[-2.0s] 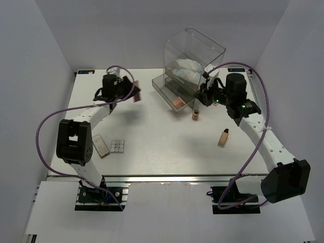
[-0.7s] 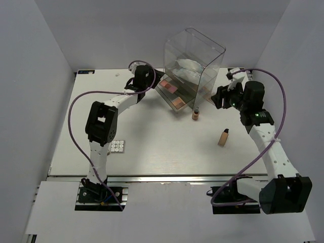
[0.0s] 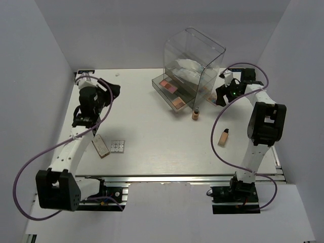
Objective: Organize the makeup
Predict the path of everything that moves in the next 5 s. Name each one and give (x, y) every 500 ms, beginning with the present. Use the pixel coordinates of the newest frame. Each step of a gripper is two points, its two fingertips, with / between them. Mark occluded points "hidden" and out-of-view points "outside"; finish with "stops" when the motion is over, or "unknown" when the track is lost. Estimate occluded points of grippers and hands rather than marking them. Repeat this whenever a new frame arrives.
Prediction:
multicolor eyeshadow palette: (209, 97) (209, 97) (210, 97) (212, 99) (214, 108) (200, 110) (173, 98) hidden hidden (175, 97) (175, 97)
robot's left gripper: (109, 93)/(118, 86) (103, 111)/(113, 103) (103, 114)/(113, 105) (103, 115)/(113, 107) (99, 123)/(110, 112) (97, 129)/(110, 119) (96, 131)/(110, 122) (95, 135)/(109, 125) (95, 138)/(109, 128) (93, 147)/(107, 139) (92, 148)/(103, 140)
robot's right gripper: (216, 103)/(226, 97) (214, 105)/(223, 97) (214, 106)/(222, 99) (214, 104)/(221, 97) (214, 114)/(220, 106) (213, 113)/(219, 101) (172, 109)/(178, 96) (174, 99)/(183, 89) (174, 102)/(183, 90) (172, 102)/(176, 88) (179, 104)/(184, 91)

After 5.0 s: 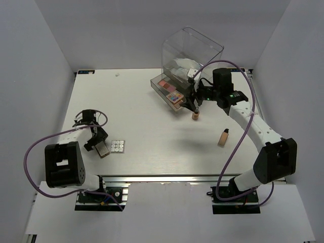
long brown eyeshadow palette: (100, 146) (102, 141) (116, 122) (163, 95) (169, 86) (166, 87) (163, 89) stops
clear nine-pan palette: (117, 146) (118, 146) (119, 146) (119, 146) (119, 146) (119, 146) (119, 146) (119, 146) (120, 146) (125, 138) (146, 110)
robot's left gripper: (92, 148)/(103, 140) (93, 144)/(101, 138) (109, 116)/(116, 110) (161, 89)/(167, 83) (163, 82)/(172, 72) (153, 83)/(164, 74) (111, 125)/(124, 117) (110, 147)/(124, 140) (113, 146)/(126, 141) (113, 145)/(126, 141) (140, 111)/(149, 103)
robot's right gripper: (179, 104)/(184, 91) (179, 104)/(184, 91) (186, 95)/(188, 92) (191, 95)/(191, 95) (193, 97)/(193, 97) (190, 104)/(194, 98) (189, 109)/(192, 103) stops

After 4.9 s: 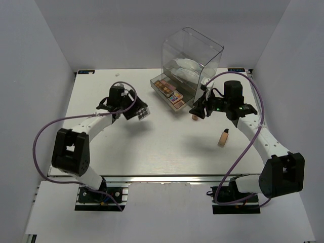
clear nine-pan palette: (143, 112) (171, 89) (177, 94) (178, 95) hidden hidden hidden hidden hidden hidden hidden
clear organizer drawer: (174, 91) (174, 91) (174, 91) (174, 91) (174, 91) (177, 88) (184, 83) (186, 81) stops
robot's left gripper: (138, 113)/(147, 106) (169, 89)/(176, 81) (169, 90)/(177, 80) (145, 96)/(147, 93) (138, 106)/(141, 104) (114, 111)/(126, 102) (115, 110)/(126, 101) (131, 111)/(141, 103) (163, 103)/(167, 99) (170, 94)/(173, 89) (172, 93)/(175, 88)
robot's right gripper: (189, 111)/(193, 105) (191, 109)/(196, 102) (192, 109)/(197, 103) (195, 104)/(195, 104) (166, 112)/(166, 112) (165, 110)/(173, 99) (174, 101)/(183, 90) (175, 105)/(184, 94) (200, 88)/(200, 88) (214, 94)/(214, 94) (215, 97)/(215, 97)

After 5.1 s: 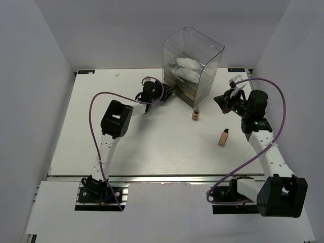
small round foundation bottle: (195, 113) (195, 113) (195, 113) (195, 113) (195, 113) (191, 109) (186, 104) (178, 97) hidden hidden (176, 105)
clear organizer drawer: (186, 87) (185, 88) (182, 91) (179, 93) (176, 96) stops
robot's left gripper: (173, 93)/(175, 88) (175, 88)/(175, 88) (169, 96)/(169, 96) (162, 107)/(167, 97) (137, 103)/(147, 94) (109, 115)/(120, 105) (108, 120)/(119, 110) (109, 119)/(119, 109) (106, 122)/(116, 111) stops
robot's right gripper: (215, 97)/(215, 97) (214, 99)/(214, 99) (213, 105)/(215, 104) (207, 124)/(215, 116) (199, 124)/(207, 114) (191, 118)/(197, 111) (194, 118)/(197, 113) (178, 99)/(180, 93) (181, 103)/(183, 97) (183, 109)/(185, 100) (178, 105)/(182, 91)

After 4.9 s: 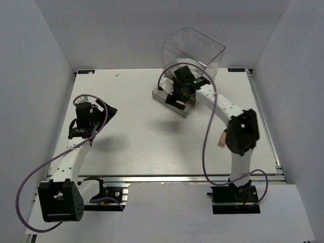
small round foundation bottle: (176, 105) (176, 105) (176, 105) (176, 105) (176, 105) (176, 105) (176, 105) (176, 105) (176, 105) (176, 105) (183, 97)
tan foundation bottle with black cap: (223, 138) (223, 138) (223, 138) (223, 137) (222, 135) (198, 128) (174, 95) (171, 95) (173, 99) (174, 99) (184, 94)
clear organizer drawer: (175, 97) (175, 97) (175, 97) (175, 97) (175, 97) (175, 97) (175, 97) (175, 97) (175, 97) (175, 97) (183, 90)
robot's left gripper: (105, 120)/(116, 110) (105, 118)/(115, 107) (108, 119)/(118, 109) (109, 121)/(118, 110) (108, 120)/(118, 110) (109, 120)/(118, 110) (116, 121)/(123, 110) (131, 125)/(138, 115) (153, 121)/(153, 120) (168, 111)/(168, 111) (172, 102)/(175, 96)
robot's right gripper: (178, 106)/(182, 92) (208, 118)/(214, 115) (213, 139)/(226, 139) (215, 141)/(225, 142) (217, 139)/(223, 139) (201, 136)/(204, 131) (174, 98)/(177, 93) (175, 100)/(179, 94) (176, 96)/(176, 96) (211, 88)/(211, 88) (216, 94)/(216, 94)

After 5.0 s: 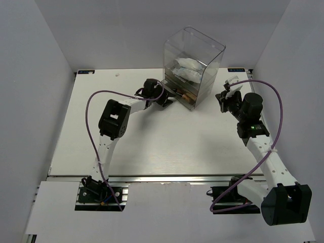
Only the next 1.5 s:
small round foundation bottle: (183, 96) (189, 92) stops
clear organizer drawer: (184, 90) (189, 86) stops
robot's left gripper: (172, 102)/(175, 96) (176, 98)/(178, 90) (166, 106)/(170, 98) (148, 95)/(158, 89)
robot's right gripper: (217, 95)/(217, 95) (219, 96)/(219, 96) (210, 107)/(223, 100) (206, 109)/(219, 104)

